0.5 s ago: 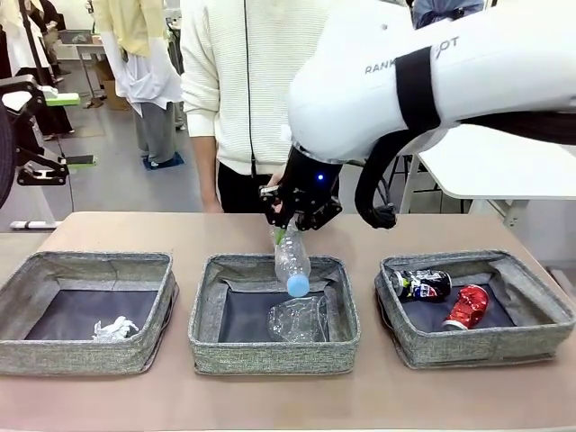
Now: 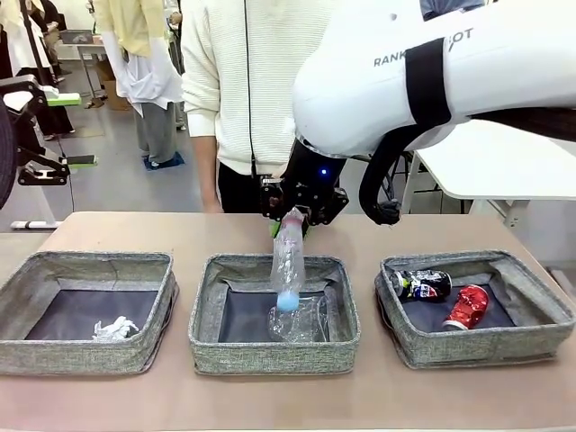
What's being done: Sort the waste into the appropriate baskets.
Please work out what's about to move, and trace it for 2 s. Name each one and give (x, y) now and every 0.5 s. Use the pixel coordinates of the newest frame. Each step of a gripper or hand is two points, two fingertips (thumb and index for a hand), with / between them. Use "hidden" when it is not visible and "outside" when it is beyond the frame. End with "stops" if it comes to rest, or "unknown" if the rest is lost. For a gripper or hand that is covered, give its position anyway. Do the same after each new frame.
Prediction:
clear plastic bottle with pink label and blue cap: (288, 259) (246, 307) (235, 318) stops
crumpled clear plastic cup: (299, 321) (303, 306) stops
hand on the left: (223, 228)/(216, 243) (222, 228)/(215, 243) (215, 227)/(208, 243) (206, 227)/(200, 243) (204, 228)/(198, 244)
hand on the right: (267, 196)/(277, 224) (266, 199)/(279, 231) (274, 197)/(285, 218) (294, 204)/(300, 213) (305, 222)/(311, 236)
robot's right gripper: (309, 234)/(265, 227) (312, 235)/(264, 227) (310, 228)/(262, 209) (425, 154)/(410, 86) (478, 165)/(487, 101)

